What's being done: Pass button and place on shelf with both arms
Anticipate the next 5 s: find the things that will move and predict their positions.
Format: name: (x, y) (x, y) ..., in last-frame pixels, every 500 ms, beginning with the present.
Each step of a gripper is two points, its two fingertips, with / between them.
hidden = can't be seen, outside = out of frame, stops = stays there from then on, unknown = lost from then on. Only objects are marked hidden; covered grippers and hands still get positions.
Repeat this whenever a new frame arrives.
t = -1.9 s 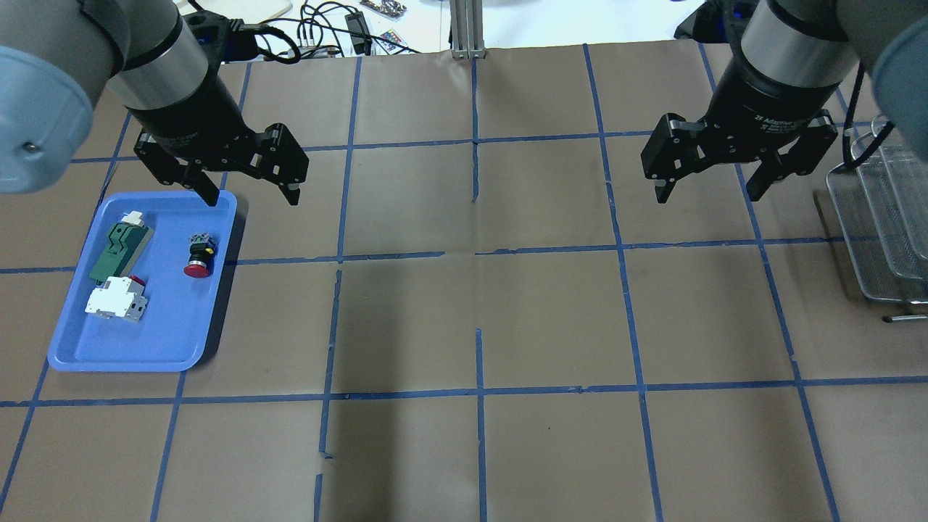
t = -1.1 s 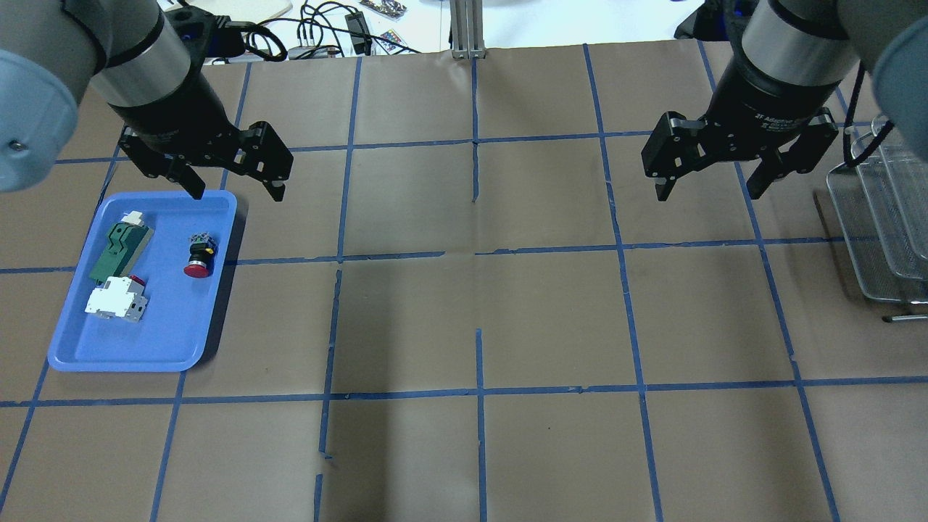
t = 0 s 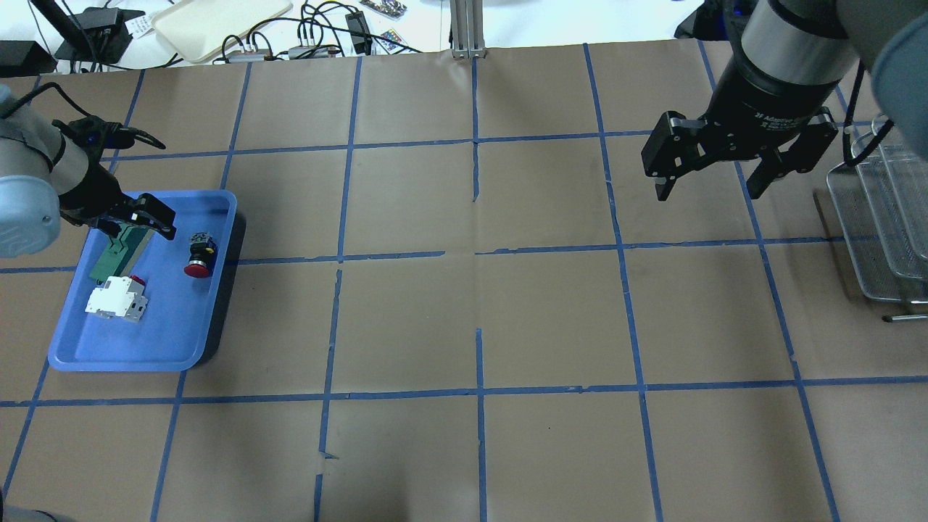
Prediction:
red-capped push button: (200, 255) (200, 255) (200, 255) (200, 255) (195, 256) (187, 232) (254, 193) (349, 149) (448, 147) (517, 151) (535, 140)
robot's left gripper: (124, 229)/(175, 231) (161, 246)/(206, 246) (171, 253)/(213, 252) (180, 262)/(217, 261) (189, 264)/(209, 264) (181, 243)/(195, 247) (210, 196)/(219, 209) (329, 152)/(332, 170) (455, 146)/(454, 169) (500, 150)/(499, 176) (520, 137)/(523, 162)
robot's right gripper: (664, 192)/(749, 192) (663, 191)/(748, 192) (663, 192)/(748, 192) (663, 193)/(749, 194) (664, 193)/(749, 195) (658, 182)/(742, 198) (635, 149)/(703, 194) (607, 121)/(654, 182) (598, 72)/(624, 147) (591, 54)/(604, 131) (580, 73)/(593, 152)

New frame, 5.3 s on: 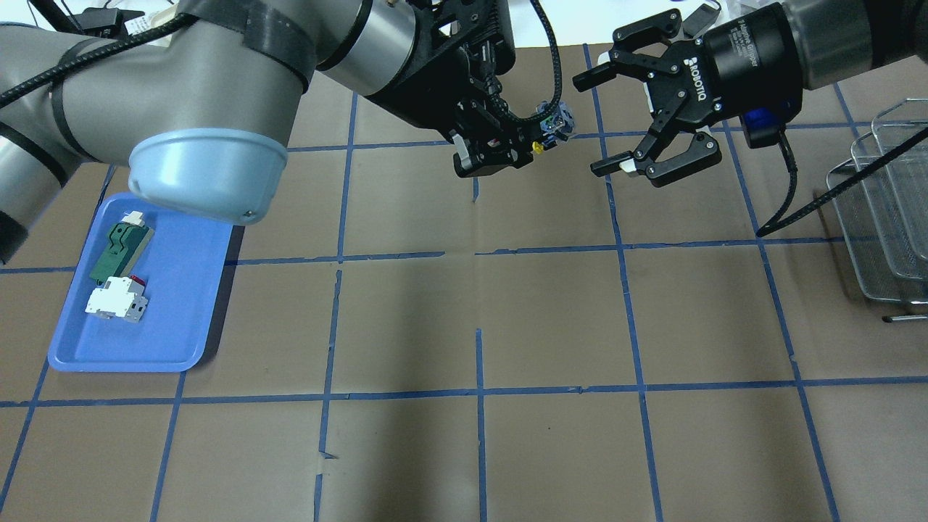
robot's right gripper: (576, 86)/(589, 166) (575, 78)/(587, 159) (568, 65)/(576, 146) (560, 74)/(568, 152) (543, 83)/(552, 159) (537, 95)/(543, 150) (533, 99)/(538, 141) (535, 95)/(540, 138) stops

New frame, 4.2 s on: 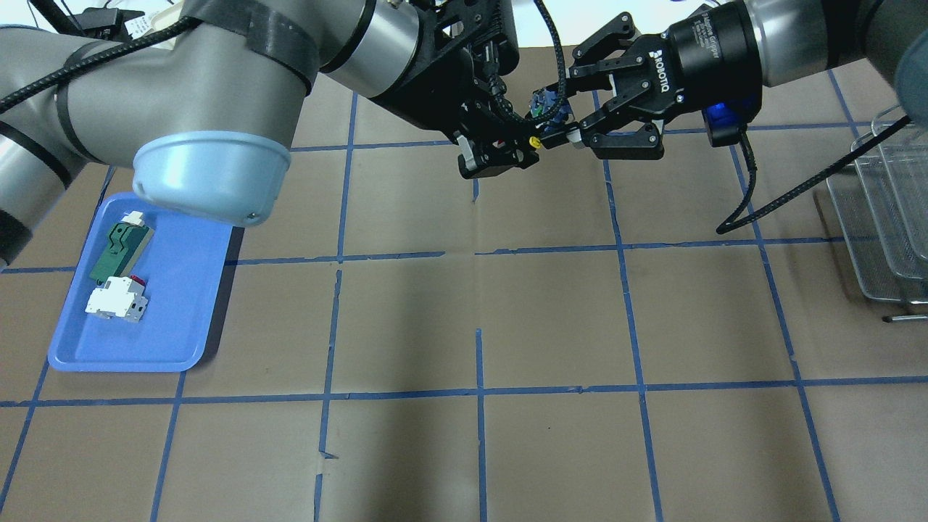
red-capped push button: (539, 123) (542, 126) (544, 128) (547, 130) (666, 148) (791, 166) (919, 151) hidden hidden hidden hidden
robot's left gripper: (531, 136)/(535, 161) (532, 136)/(536, 162) (521, 112)/(531, 178) (481, 111)/(493, 179) (357, 122)/(384, 176) (245, 128)/(293, 169) (166, 137)/(231, 170) (180, 153)/(253, 157) (202, 161)/(275, 153) stops
robot's right gripper: (536, 98)/(540, 135) (537, 97)/(541, 135) (538, 97)/(541, 134) (551, 102)/(555, 139) (635, 139)/(652, 173) (787, 154)/(819, 172) outside outside outside outside outside

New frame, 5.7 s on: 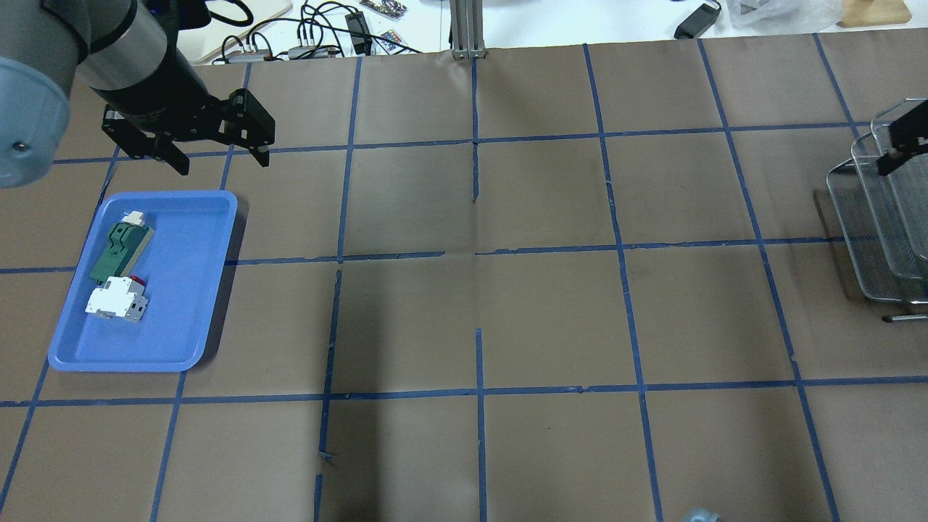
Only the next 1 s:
robot's right gripper: (892, 169)/outside (719, 206)/(804, 211) (671, 252)/(756, 255)

